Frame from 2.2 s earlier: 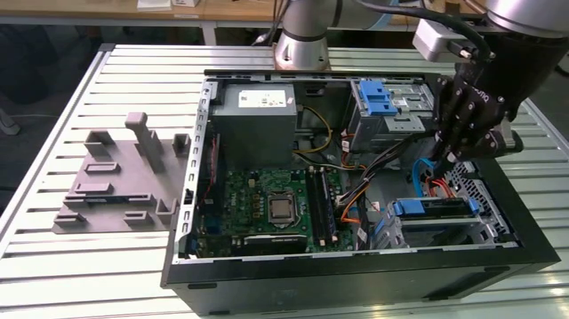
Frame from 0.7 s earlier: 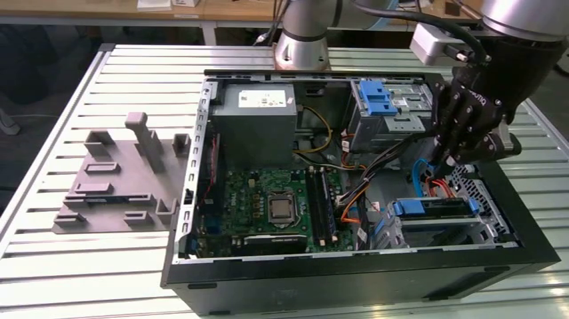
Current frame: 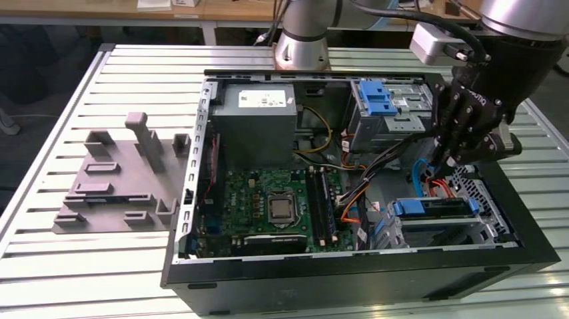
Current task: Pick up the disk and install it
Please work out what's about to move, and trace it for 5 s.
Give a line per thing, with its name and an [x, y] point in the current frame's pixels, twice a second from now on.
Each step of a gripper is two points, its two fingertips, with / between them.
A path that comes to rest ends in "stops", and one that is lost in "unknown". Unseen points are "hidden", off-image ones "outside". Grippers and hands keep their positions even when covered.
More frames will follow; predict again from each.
gripper: [439, 164]/[444, 173] [438, 167]/[442, 173] [437, 166]/[439, 170] [437, 165]/[439, 168] [439, 171]/[441, 175] [438, 174]/[440, 177] [439, 177]/[441, 181] [439, 182]/[441, 185] [438, 182]/[440, 186] [438, 184]/[439, 188] [439, 187]/[440, 191]

